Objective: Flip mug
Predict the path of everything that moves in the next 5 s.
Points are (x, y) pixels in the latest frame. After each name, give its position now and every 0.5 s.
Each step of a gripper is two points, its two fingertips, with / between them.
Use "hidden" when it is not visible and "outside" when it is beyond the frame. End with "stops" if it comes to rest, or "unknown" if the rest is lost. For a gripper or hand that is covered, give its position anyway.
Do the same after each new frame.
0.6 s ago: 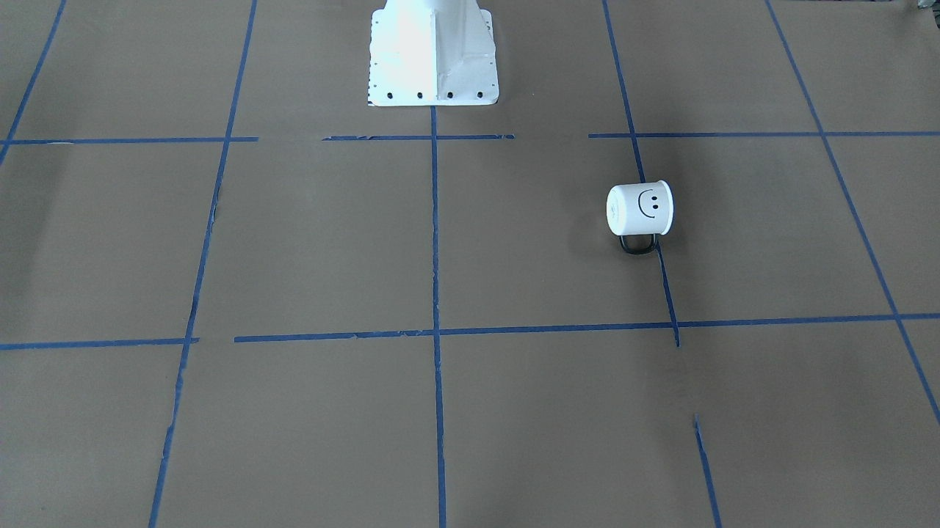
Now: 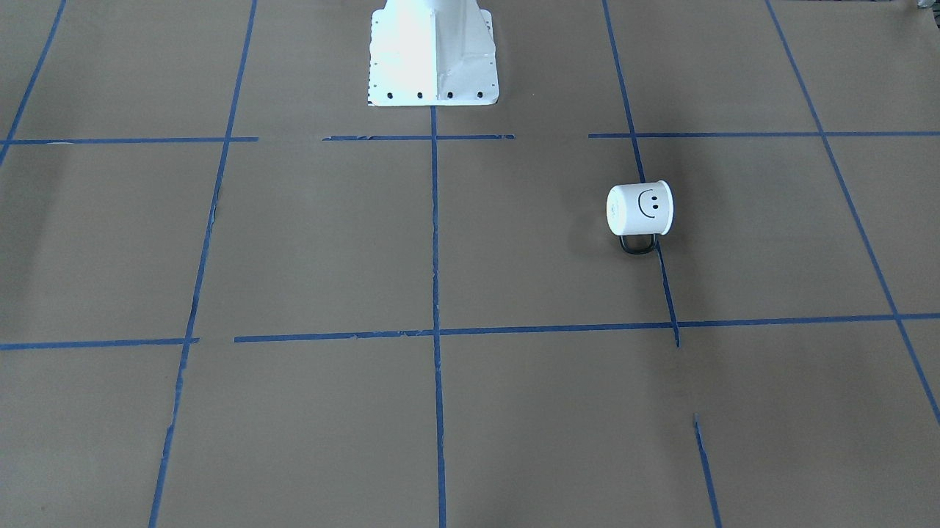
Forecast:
white smiley mug with black handle: (640, 211) (640, 211) (640, 211) (640, 211) (640, 211) (640, 211) (640, 211) (626, 215) (580, 233) (528, 254) (485, 268)
robot's left gripper: outside outside outside/(890, 215) (811, 219)/(769, 210) (720, 204)/(690, 187) (682, 220)/(656, 203) (663, 216)/(638, 198) (629, 213)/(615, 202) (571, 210)/(570, 208) (526, 236)/(524, 235) (466, 262)/(463, 263)

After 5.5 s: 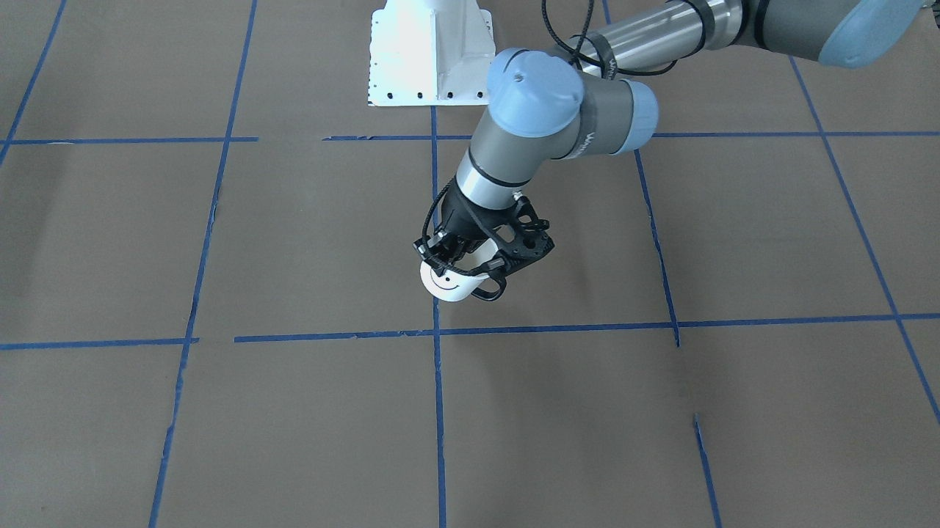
white smiley mug with black handle: (457, 271) (447, 254) (438, 236) (433, 227) stops
robot's left gripper: (435, 266)/(432, 268) (429, 247)/(426, 248) (425, 238)/(420, 241) (433, 220)/(405, 235) (507, 176)/(455, 186) (742, 216)/(680, 214) outside/(929, 196) outside outside outside outside

